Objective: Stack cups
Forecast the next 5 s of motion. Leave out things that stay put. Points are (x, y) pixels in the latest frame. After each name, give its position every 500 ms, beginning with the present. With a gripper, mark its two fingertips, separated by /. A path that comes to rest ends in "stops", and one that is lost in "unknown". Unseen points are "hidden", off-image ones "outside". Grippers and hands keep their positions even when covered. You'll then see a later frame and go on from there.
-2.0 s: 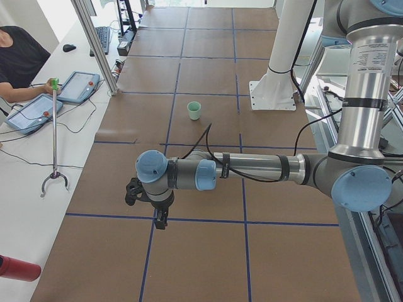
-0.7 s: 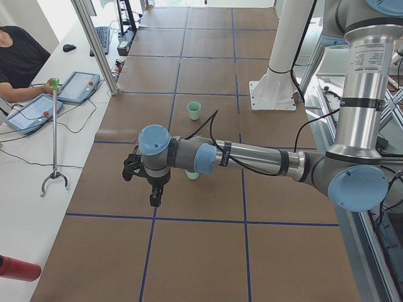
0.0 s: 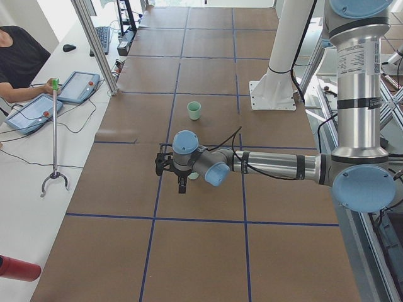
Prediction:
light green cup: (193, 170) (193, 170) (192, 168) (192, 166) (192, 164) (191, 137) (191, 122) (190, 108) (190, 97) (190, 99) (191, 102)
robot's left gripper: (181, 190)/(182, 171) (189, 183)/(189, 166) (193, 182)/(194, 166) (193, 178)/(193, 171) (193, 162)/(193, 162) (192, 140)/(192, 140) (187, 113)/(187, 112) (195, 101)/(195, 101) (193, 105)/(193, 104) stops

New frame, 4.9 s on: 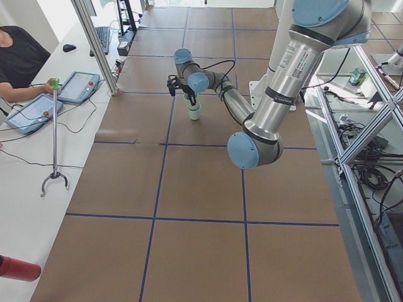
robot's left gripper: (194, 106)/(194, 105) (193, 106)/(193, 106) (194, 108)/(192, 99) (180, 106)/(178, 92) (163, 130)/(166, 116) (144, 172)/(151, 154) (162, 214)/(167, 192) (170, 223)/(173, 200) stops

